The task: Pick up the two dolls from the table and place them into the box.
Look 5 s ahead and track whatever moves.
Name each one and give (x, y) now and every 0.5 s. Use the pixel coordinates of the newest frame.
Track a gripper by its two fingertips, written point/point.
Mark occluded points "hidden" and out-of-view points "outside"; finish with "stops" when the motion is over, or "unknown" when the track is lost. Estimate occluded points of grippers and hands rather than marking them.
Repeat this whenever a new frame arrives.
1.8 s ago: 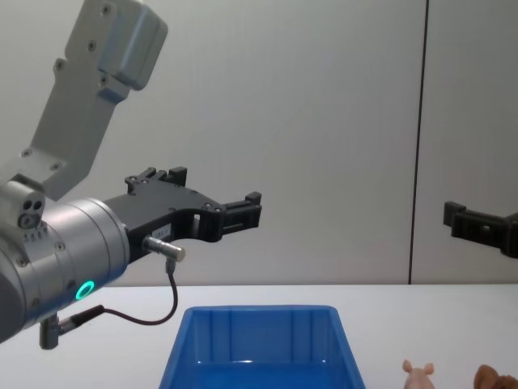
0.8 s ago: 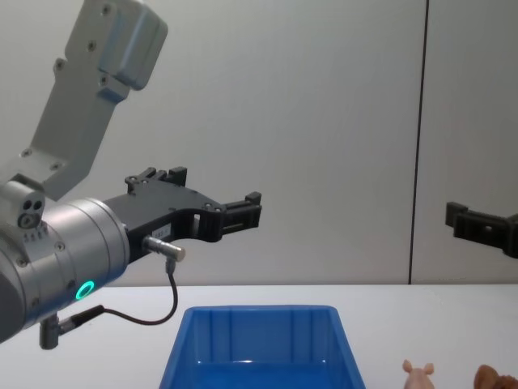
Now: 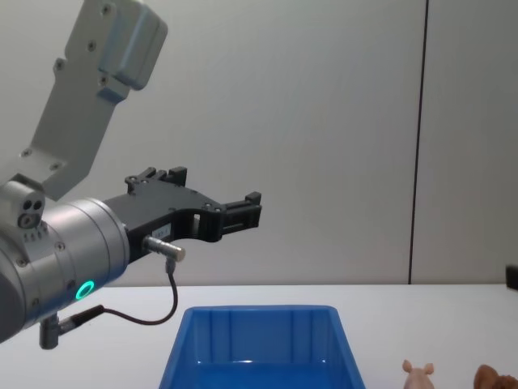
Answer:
brown toy lion: (497, 384) (497, 384) (497, 384) (497, 384) (498, 383) (498, 366) (466, 324) (390, 280) (318, 307) (279, 387) (279, 387)
right gripper: (513, 276)/(516, 256) (507, 344)/(516, 320) (490, 383)/(516, 357) outside outside outside (466, 335)/(490, 322) (390, 291)/(418, 278) (318, 274)/(358, 256) (286, 292)/(344, 265) (355, 310)/(414, 283)

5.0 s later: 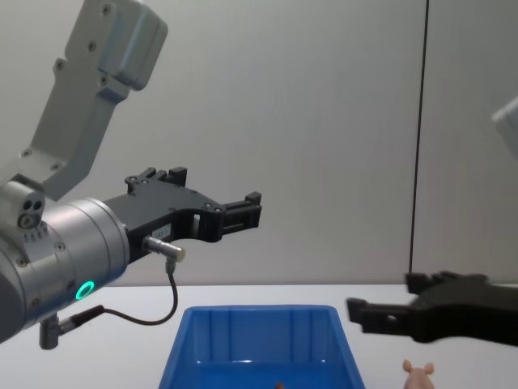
brown toy lion: (279, 387) (279, 387) (279, 387) (279, 387) (279, 387) (279, 387) (279, 387) (254, 387) (237, 387) stops
pink toy pig: (419, 383) (419, 383) (419, 383) (420, 382) (418, 382) (422, 348) (391, 307) hidden hidden hidden hidden
left gripper: (180, 173)/(255, 199) (180, 173)/(255, 199) (180, 173)/(255, 199) (180, 173)/(255, 199) (180, 173)/(255, 199) (180, 173)/(255, 199) (180, 173)/(255, 199) (180, 173)/(255, 199) (180, 173)/(255, 199) (179, 174)/(254, 199) (157, 183)/(232, 210)
right gripper: (355, 310)/(414, 283) (387, 349)/(448, 323) (406, 379)/(468, 363) (406, 387)/(468, 387) outside (419, 361)/(452, 349) (387, 333)/(420, 321) (320, 315)/(361, 296) (300, 313)/(353, 287) (341, 318)/(396, 289) (373, 324)/(428, 294)

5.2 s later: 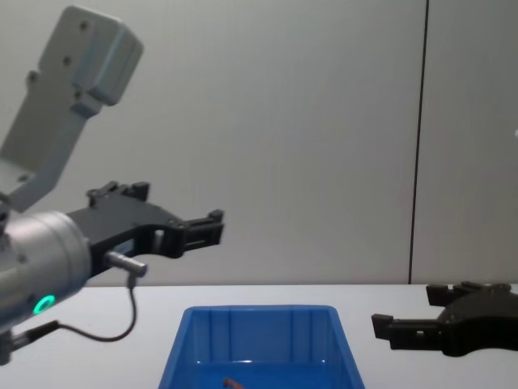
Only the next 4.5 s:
blue toy figure: hidden hidden hidden hidden hidden hidden hidden (83, 362) (154, 297) (226, 353)
left gripper: (142, 189)/(218, 216) (76, 255)/(155, 282) (10, 322)/(93, 347) (3, 350)/(45, 375) outside outside outside (70, 349)/(108, 362) (142, 286)/(178, 299) (207, 250)/(263, 275)

